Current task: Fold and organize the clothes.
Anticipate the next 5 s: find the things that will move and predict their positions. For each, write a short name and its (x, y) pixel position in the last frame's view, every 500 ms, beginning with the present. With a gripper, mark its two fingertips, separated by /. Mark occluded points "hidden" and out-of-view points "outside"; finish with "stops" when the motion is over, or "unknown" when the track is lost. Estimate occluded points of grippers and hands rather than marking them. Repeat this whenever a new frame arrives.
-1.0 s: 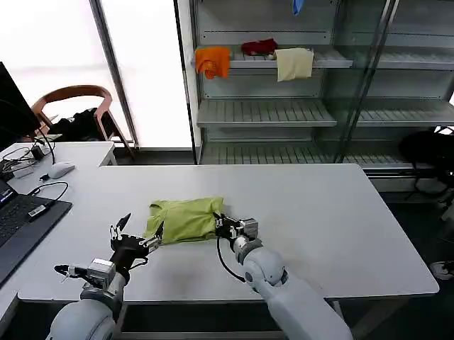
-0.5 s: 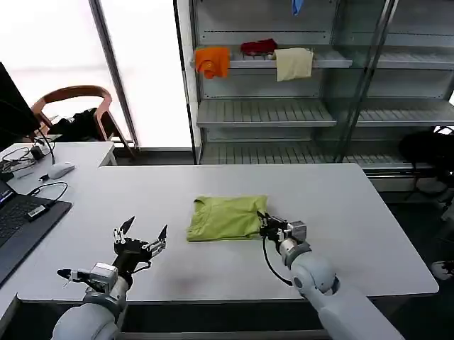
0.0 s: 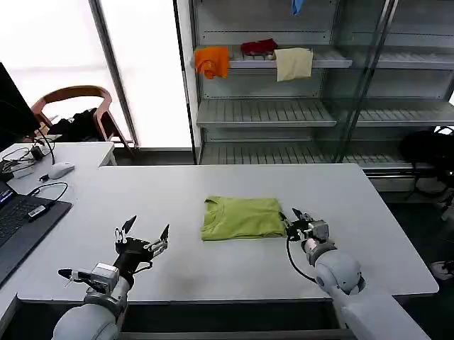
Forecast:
robot's left gripper: (140, 216)/(168, 223) (146, 219)/(174, 226) (148, 222)/(177, 228) (151, 223)/(179, 230) (154, 228)/(182, 235) (159, 238)/(186, 247) (163, 241)/(190, 251) stops
robot's right gripper: (275, 211)/(296, 204) (292, 197)/(316, 191) (266, 195)/(291, 189) (232, 195)/(255, 192) (225, 193)/(249, 190) (228, 196)/(252, 195) (229, 209)/(251, 207) (231, 217)/(253, 215) (229, 199)/(253, 196) (230, 196)/(252, 193) (234, 209)/(255, 206)

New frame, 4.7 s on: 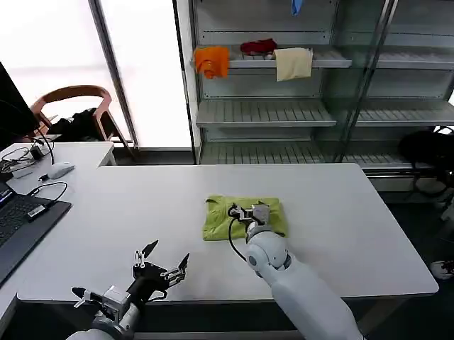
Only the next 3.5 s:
robot's left gripper: (162, 241)/(188, 252) (162, 240)/(189, 251) (160, 239)/(188, 249) (145, 239)/(174, 245) (132, 241)/(163, 243) (129, 248)/(160, 249) (127, 252)/(158, 253) (124, 252)/(156, 253)
robot's right gripper: (233, 200)/(255, 197) (235, 207)/(256, 205) (234, 187)/(258, 184) (281, 201)/(309, 198) (330, 244)/(361, 245) (339, 263)/(372, 264) (340, 267)/(374, 267) (339, 268)/(373, 268)

